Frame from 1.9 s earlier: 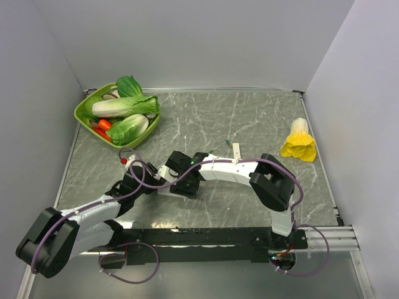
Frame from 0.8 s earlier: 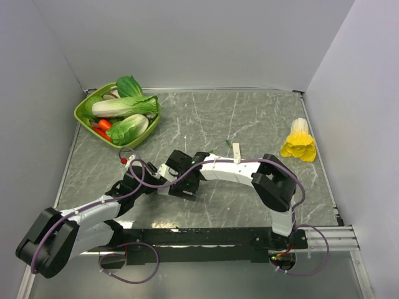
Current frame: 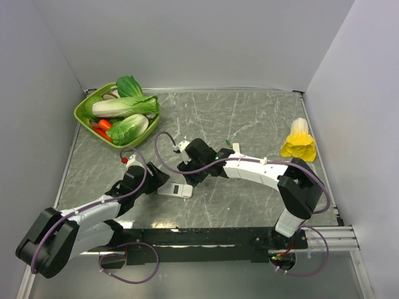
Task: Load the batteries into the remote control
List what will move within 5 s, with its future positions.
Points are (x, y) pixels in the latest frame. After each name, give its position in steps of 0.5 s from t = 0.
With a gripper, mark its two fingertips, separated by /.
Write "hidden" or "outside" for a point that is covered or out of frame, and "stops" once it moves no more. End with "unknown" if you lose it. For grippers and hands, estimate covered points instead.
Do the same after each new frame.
robot's right gripper: (188, 183)/(195, 176) (189, 183)/(196, 177) (188, 184)/(195, 177) (187, 185)/(194, 178) (183, 182)/(191, 177) (184, 187)/(193, 184) (187, 188)/(195, 186) (187, 191)/(195, 188) stops

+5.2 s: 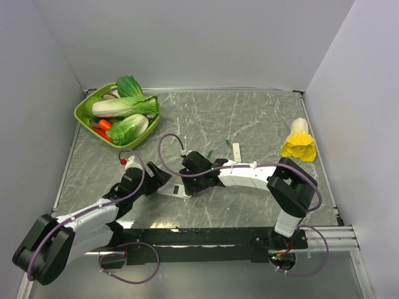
robot's left gripper: (157, 184)/(170, 175) (153, 185)/(167, 176) (154, 184)/(167, 176) (156, 195)/(168, 184) (163, 196)/(171, 187) (167, 195)/(172, 189) (170, 195)/(175, 190) (174, 197)/(178, 193) (177, 197)/(180, 194) (178, 197)/(182, 193) (181, 198)/(185, 194)
robot's right gripper: (186, 193)/(194, 189) (189, 186)/(194, 180) (189, 191)/(193, 184) (189, 189)/(192, 182) (186, 186)/(189, 180) (187, 188)/(189, 183) (187, 188)/(188, 186) (187, 190)/(187, 189) stops

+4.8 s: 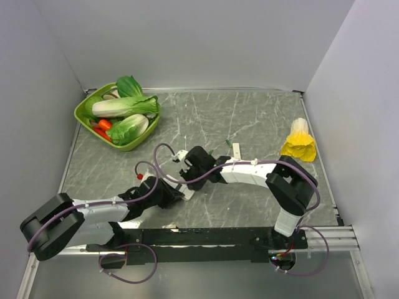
white remote control: (179, 186) (180, 187) (181, 188) (182, 188) (182, 188) (182, 188) (185, 190) (191, 193) stops
robot's left gripper: (180, 198)/(183, 194) (182, 198)/(184, 194) (183, 198)/(185, 195) (182, 198)/(189, 189) (163, 187)/(174, 177) (158, 181)/(173, 173) (168, 185)/(177, 179) (175, 197)/(183, 192) stops
robot's right gripper: (188, 188)/(189, 187) (190, 190)/(190, 189) (186, 193)/(190, 187) (187, 180)/(196, 174) (194, 192)/(206, 189) (193, 192)/(206, 190) (196, 192)/(208, 191) (202, 189)/(211, 188) stops

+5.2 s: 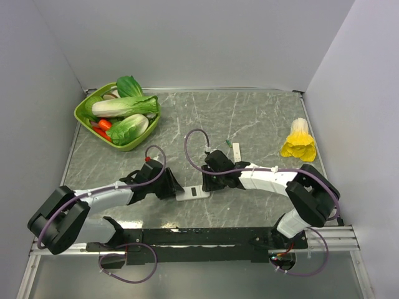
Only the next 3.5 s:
white remote control: (193, 192) (196, 191) (193, 188) (192, 188) (188, 188) (164, 190) stops
robot's left gripper: (176, 194)/(183, 190) (180, 194)/(186, 192) (174, 181)/(187, 175) (141, 167)/(160, 157) (110, 162)/(129, 151) (101, 166)/(119, 153) (97, 166)/(115, 155) (92, 161)/(112, 150)
robot's right gripper: (203, 189)/(208, 188) (205, 188)/(210, 187) (202, 189)/(210, 187) (199, 195)/(212, 183) (196, 197)/(202, 188) (151, 182)/(157, 177) (209, 148)/(228, 145) (279, 146)/(302, 153)

